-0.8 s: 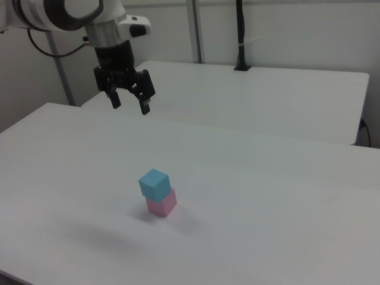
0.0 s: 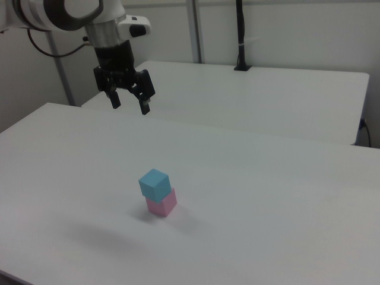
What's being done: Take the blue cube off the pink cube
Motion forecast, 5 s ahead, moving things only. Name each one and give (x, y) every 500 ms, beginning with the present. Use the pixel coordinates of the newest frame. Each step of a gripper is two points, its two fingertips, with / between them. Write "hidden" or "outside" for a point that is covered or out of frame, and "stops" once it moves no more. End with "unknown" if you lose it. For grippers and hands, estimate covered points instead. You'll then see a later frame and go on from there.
blue cube: (155, 185) (155, 185) (155, 185) (155, 185) (155, 185) (155, 185) (159, 185) (170, 184) (182, 184) (199, 195) (218, 210)
gripper: (146, 113)/(120, 108) (146, 113)/(120, 108) (146, 113)/(120, 108) (150, 129)/(117, 127) (159, 169)/(132, 162) (167, 184)/(144, 175) (163, 185)/(141, 177) (162, 187)/(146, 180) (182, 178)/(164, 175) (226, 201)/(206, 200) (237, 216)/(217, 216)

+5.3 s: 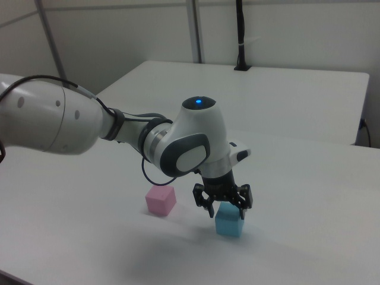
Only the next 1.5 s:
gripper: (242, 218)/(216, 217) (244, 203)/(213, 198) (199, 138)/(176, 124) (147, 108)/(128, 96)

